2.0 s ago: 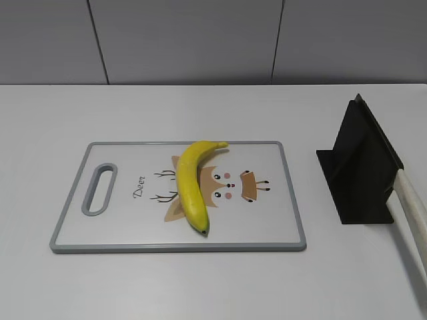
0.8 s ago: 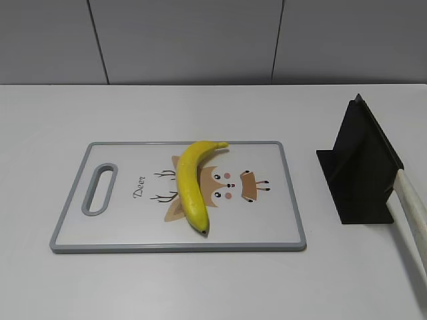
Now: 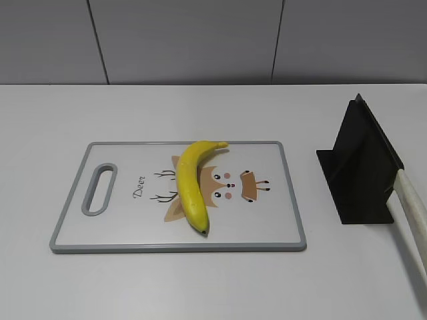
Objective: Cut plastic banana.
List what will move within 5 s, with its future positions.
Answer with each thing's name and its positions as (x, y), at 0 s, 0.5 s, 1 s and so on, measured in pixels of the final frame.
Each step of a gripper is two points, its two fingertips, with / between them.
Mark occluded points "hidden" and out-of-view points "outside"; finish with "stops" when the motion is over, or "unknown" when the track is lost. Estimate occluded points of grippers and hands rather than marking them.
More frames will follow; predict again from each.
white-handled kitchen knife: (398, 177) (398, 177) (398, 177) (398, 177) (398, 177) (398, 177) (398, 177) (398, 177) (405, 172) (410, 159) (415, 151)
robot's right gripper: outside outside outside (411, 190)/outside (403, 209)/outside (392, 225)/outside (390, 230)/outside (401, 234)/(415, 234) (406, 220)/(420, 219) (418, 197)/outside (421, 179)/outside

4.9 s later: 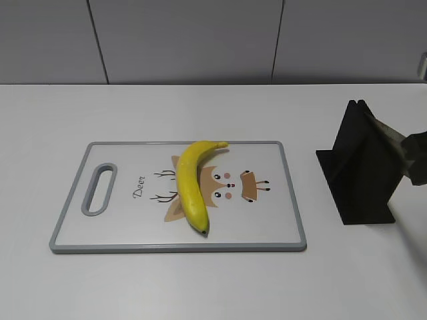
white-handled kitchen knife: (414, 153) (418, 139) (405, 113) (392, 87) (350, 75) (294, 77) (248, 90) (225, 104) (217, 100) (209, 94) (210, 94)
robot's left gripper: outside outside outside outside outside outside (52, 32)/(50, 78) (134, 60)/(124, 100) (152, 80)/(146, 114) (146, 94)/(142, 114) (146, 97)/(143, 111)
robot's right gripper: (421, 185)/outside outside outside (422, 95)/outside (368, 94)/(376, 87) (319, 81)/(323, 72) (253, 102)/(254, 93) (242, 108)/(241, 99) (230, 103)/(230, 94) (224, 99)/(225, 90) (225, 100)/(225, 90)

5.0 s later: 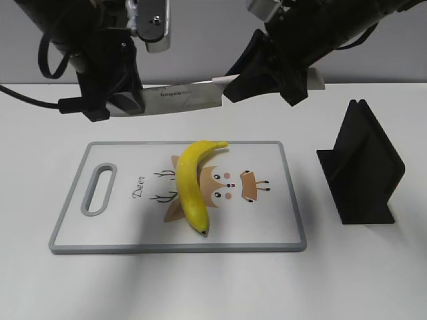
white-handled kitchen knife: (210, 94) (212, 101) (215, 121) (219, 141) (221, 158) (223, 161) (224, 146) (226, 129) (227, 121) stops
robot's left gripper: (146, 97)/(143, 111) (142, 110)/(142, 110) (148, 135)/(148, 135) (155, 143)/(155, 143) (166, 168)/(166, 168) (165, 180)/(165, 180) (166, 156)/(166, 156) (162, 144)/(162, 144) (161, 139)/(161, 139) (161, 139)/(160, 143) (160, 140)/(158, 146)
robot's right gripper: (225, 100)/(225, 90) (233, 110)/(233, 101) (242, 140)/(242, 132) (245, 155)/(245, 147) (250, 184)/(250, 176) (250, 186)/(250, 179) (252, 164)/(251, 156) (250, 142)/(250, 134) (252, 136)/(252, 127) stops

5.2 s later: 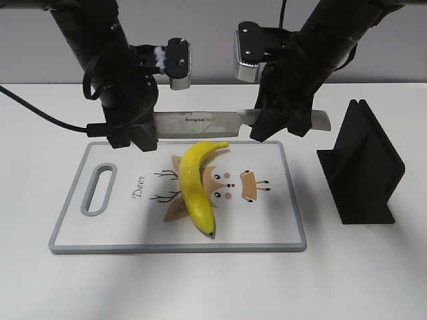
white-handled kitchen knife: (230, 123) (236, 129) (243, 110) (278, 80) (324, 84) (372, 107) (420, 130) (413, 140) (406, 150) (400, 158) (398, 160)
robot's left gripper: (159, 141)/(157, 148) (167, 114)/(164, 134) (144, 71)/(151, 100) (93, 52)/(115, 73) (38, 28)/(73, 44) (7, 26)/(46, 40) outside/(7, 88) outside/(1, 95) outside/(4, 90) stops
robot's right gripper: (254, 140)/(253, 132) (252, 137)/(252, 129) (252, 115)/(253, 108) (278, 79)/(283, 71) (346, 72)/(357, 67) outside outside outside (408, 151)/(423, 152) (396, 172)/(409, 173) (394, 173)/(407, 174)

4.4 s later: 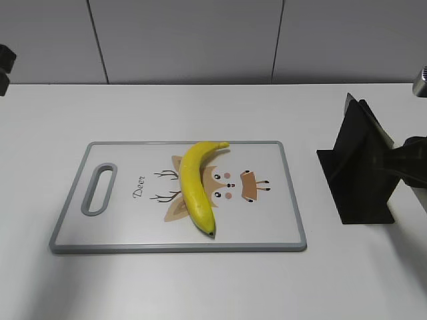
white-handled kitchen knife: (400, 158) (398, 160) (396, 161) (394, 172) (393, 177) stops
robot's left gripper: outside/(5, 89) outside/(5, 88) outside/(5, 89) outside/(5, 89) outside/(2, 94) outside outside outside outside outside outside
robot's right gripper: (398, 169)/(411, 170) (394, 173)/(407, 174) (391, 173)/(410, 174) (392, 176)/(410, 177) (398, 168)/(411, 169) (397, 167)/(410, 166) (391, 151)/(399, 150) (387, 114)/(387, 114) (378, 121)/(379, 121) (373, 113)/(373, 113) (376, 89)/(418, 82)

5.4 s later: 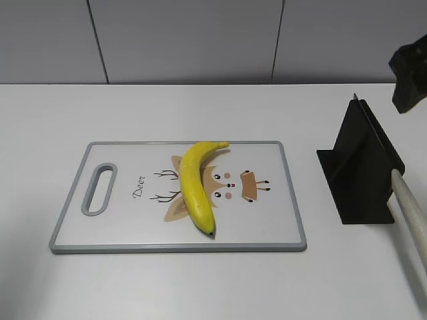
robot's right gripper: (406, 106)/outside outside outside outside outside stops

